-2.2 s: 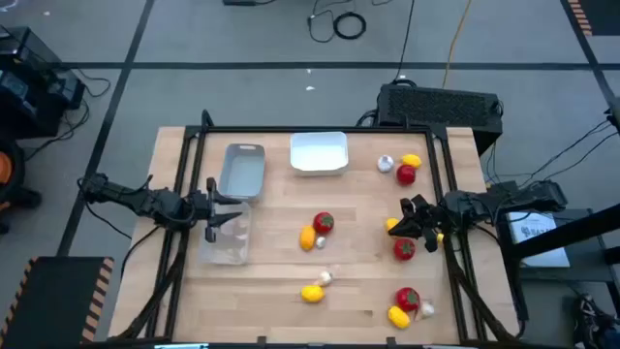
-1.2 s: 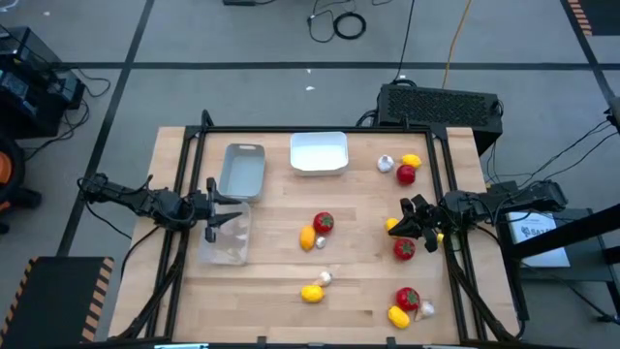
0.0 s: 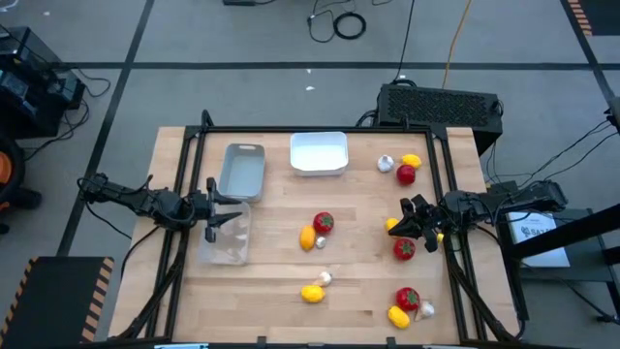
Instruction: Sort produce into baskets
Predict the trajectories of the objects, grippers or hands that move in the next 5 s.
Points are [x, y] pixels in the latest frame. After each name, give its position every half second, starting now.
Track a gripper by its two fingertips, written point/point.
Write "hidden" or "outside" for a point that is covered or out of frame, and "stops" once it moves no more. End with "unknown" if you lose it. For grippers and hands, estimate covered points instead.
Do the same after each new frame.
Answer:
robot's left gripper: [242, 204]/[242, 213] [242, 204]/[242, 213] [242, 204]/[242, 213] [242, 204]/[242, 213] [242, 204]/[242, 213] [242, 204]/[242, 213] [242, 204]/[242, 213] [242, 204]/[242, 213] [242, 207]/[241, 215] [238, 186]/[238, 192] [251, 201]/[250, 208]
robot's right gripper: [388, 234]/[388, 233] [388, 234]/[388, 234] [388, 234]/[388, 234] [388, 234]/[388, 234] [388, 234]/[388, 234] [388, 234]/[388, 234] [388, 234]/[388, 234] [388, 233]/[388, 233] [385, 206]/[385, 206] [381, 207]/[381, 207] [344, 217]/[344, 217]

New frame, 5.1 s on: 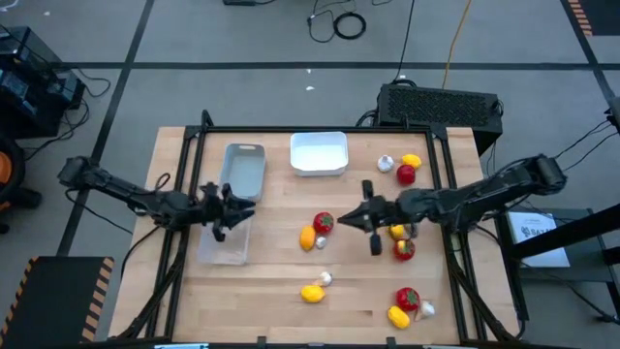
red tomato: [324, 223] [324, 223] [324, 223] [324, 223] [324, 223] [324, 223] [324, 223] [325, 221] [326, 219] [327, 214] [317, 181]
robot's left gripper: [256, 206]/[256, 213] [291, 230]/[291, 240] [314, 248]/[313, 259] [310, 238]/[310, 248] [283, 215]/[284, 230] [266, 209]/[270, 226] [267, 210]/[271, 227] [252, 193]/[257, 209] [228, 173]/[237, 188] [212, 156]/[226, 167] [231, 171]/[241, 187]
robot's right gripper: [336, 222]/[336, 222] [332, 229]/[332, 229] [330, 228]/[330, 227] [325, 221]/[326, 216] [318, 227]/[320, 211] [308, 229]/[312, 208] [313, 226]/[320, 207] [318, 227]/[326, 208] [321, 224]/[328, 207] [322, 220]/[331, 205] [300, 193]/[311, 177]

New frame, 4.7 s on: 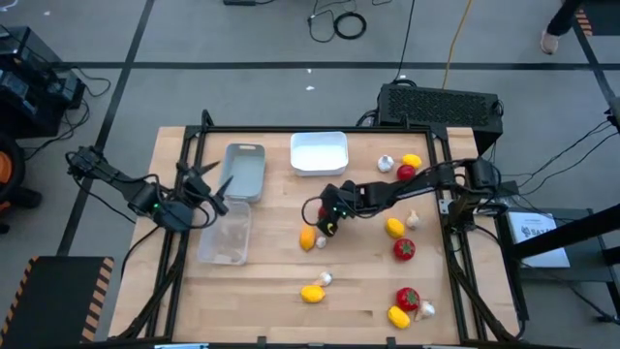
red tomato: [327, 211] [310, 161] [324, 145] [326, 150] [328, 154] [330, 159] stops
red tomato: [404, 249] [404, 249] [404, 249] [404, 249] [404, 249] [404, 249] [404, 249] [404, 250] [389, 244] [364, 233] [339, 222]
robot's left gripper: [221, 162]/[234, 176] [233, 173]/[242, 189] [232, 162]/[243, 176] [237, 164]/[247, 179] [226, 156]/[237, 170] stops
robot's right gripper: [319, 217]/[329, 202] [302, 165]/[315, 150] [316, 147]/[332, 136] [317, 153]/[335, 141] [347, 190]/[363, 174] [372, 235]/[392, 218] [394, 252]/[412, 234] [398, 257]/[416, 239] [396, 258]/[414, 243] [397, 261]/[411, 250] [353, 251]/[363, 237]

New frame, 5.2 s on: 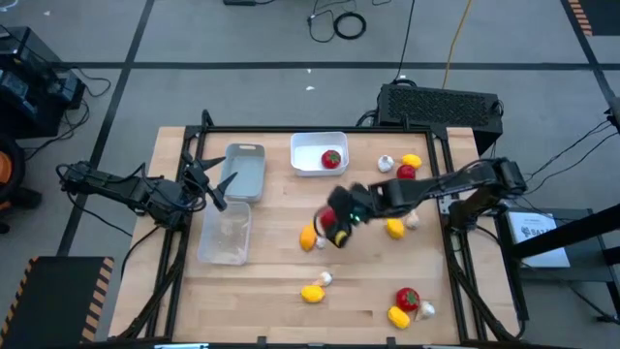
red tomato: [329, 218] [311, 160] [306, 155] [303, 162] stops
red tomato: [406, 174] [406, 174] [406, 174] [406, 174] [406, 174] [406, 174] [406, 175] [403, 180] [399, 186] [375, 175] [330, 145]
robot's right gripper: [323, 224]/[332, 209] [298, 158]/[310, 145] [303, 146]/[318, 135] [323, 146]/[340, 136] [377, 159]/[397, 148] [393, 166]/[411, 154] [396, 181]/[413, 169] [397, 189]/[413, 178] [393, 199]/[407, 190] [366, 183]/[380, 176] [312, 143]/[323, 135]

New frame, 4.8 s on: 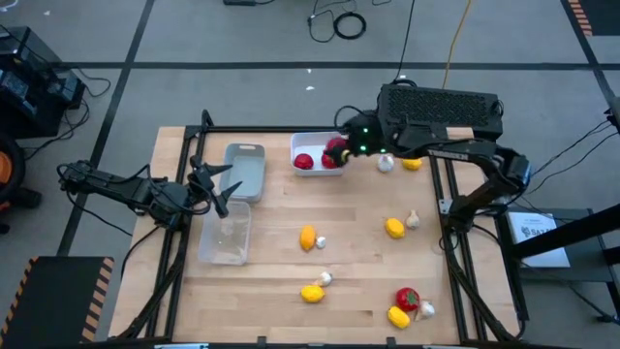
red tomato: [336, 147] [320, 141] [324, 161] stops
robot's left gripper: [234, 166]/[243, 182] [234, 166]/[243, 181] [234, 166]/[243, 181] [234, 166]/[243, 181] [234, 166]/[243, 181] [235, 162]/[244, 179] [242, 170]/[248, 188] [243, 172]/[248, 191] stops
robot's right gripper: [324, 151]/[336, 143] [307, 142]/[320, 134] [306, 139]/[319, 130] [317, 168]/[332, 159] [355, 224]/[375, 212] [374, 274]/[396, 261] [387, 295]/[411, 286] [394, 305]/[418, 295] [401, 307]/[424, 296] [397, 307]/[419, 297] [396, 306]/[414, 295]

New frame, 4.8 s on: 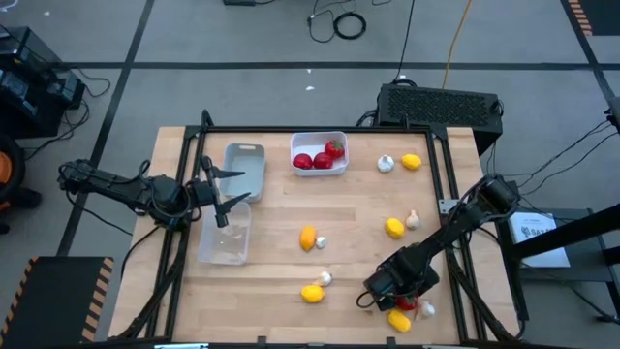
red tomato: [407, 300] [392, 288] [349, 209] [320, 158] [312, 147] stops
robot's left gripper: [246, 173]/[251, 192] [245, 173]/[251, 192] [246, 173]/[251, 192] [247, 174]/[252, 192] [252, 177]/[256, 196] [252, 177]/[256, 196] [254, 184]/[257, 203] [283, 205]/[284, 223] [303, 227]/[309, 242] stops
robot's right gripper: [397, 307]/[418, 297] [384, 294]/[399, 283] [337, 226]/[349, 212] [305, 153]/[319, 143] [304, 145]/[320, 135] [301, 166]/[316, 157] [314, 227]/[327, 209] [356, 224]/[373, 207] [358, 223]/[374, 206] [354, 222]/[370, 204] [351, 224]/[368, 206]

